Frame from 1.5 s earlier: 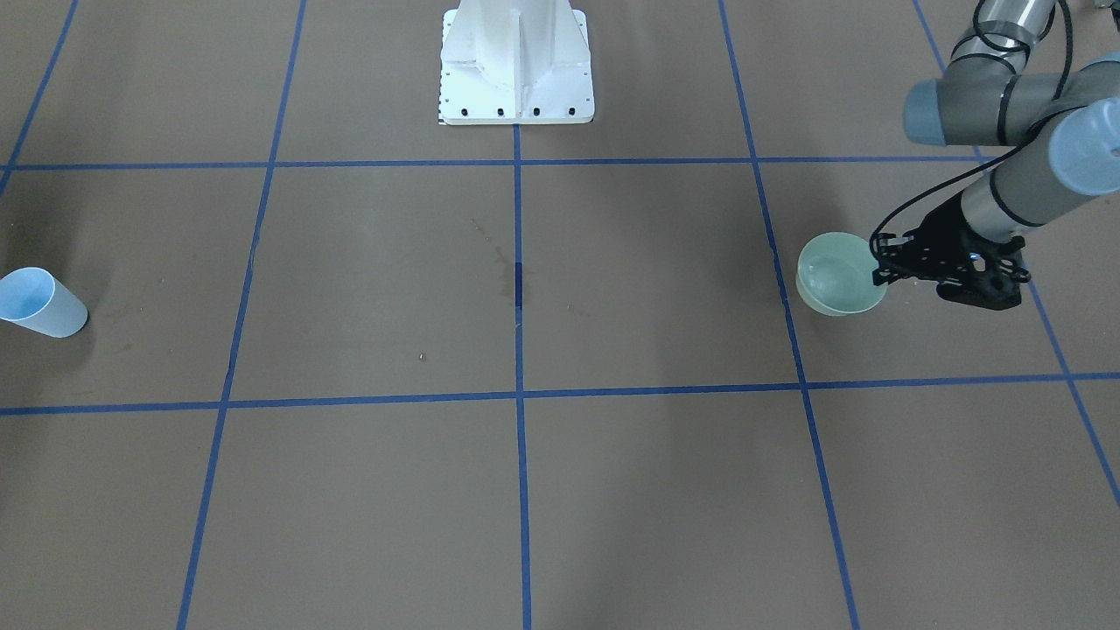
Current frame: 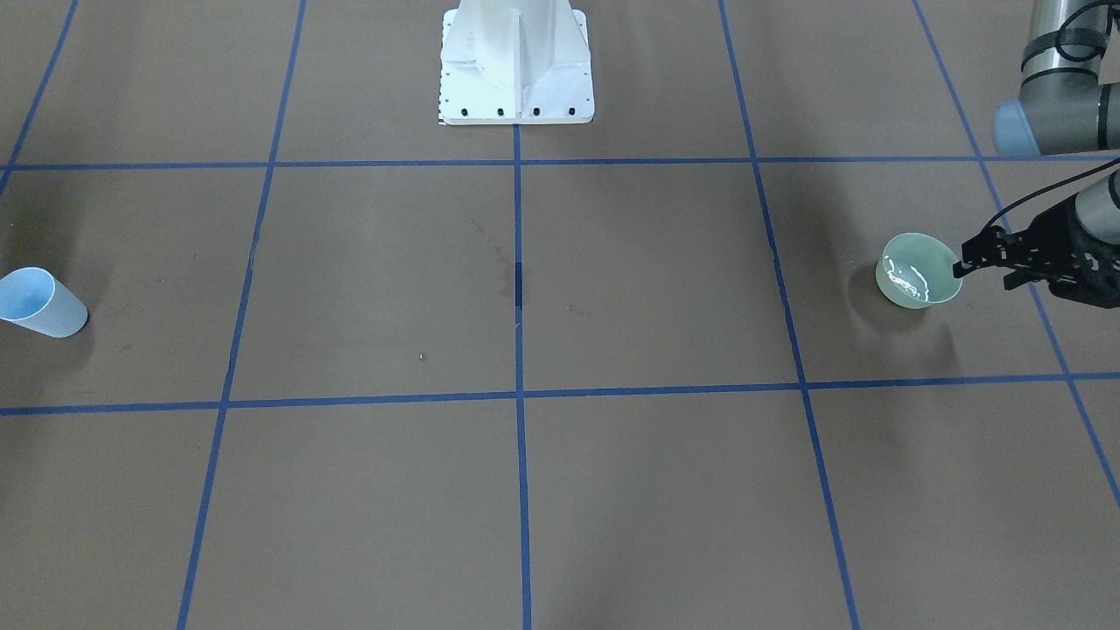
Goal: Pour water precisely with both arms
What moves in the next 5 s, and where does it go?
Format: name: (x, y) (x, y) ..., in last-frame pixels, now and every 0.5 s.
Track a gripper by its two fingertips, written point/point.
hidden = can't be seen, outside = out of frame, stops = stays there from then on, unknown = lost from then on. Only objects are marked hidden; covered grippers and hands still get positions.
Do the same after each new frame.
robot's left gripper: (1001, 286)/(957, 275) (1086, 299)/(1025, 288) outside/(1112, 294) outside outside outside outside outside outside outside outside

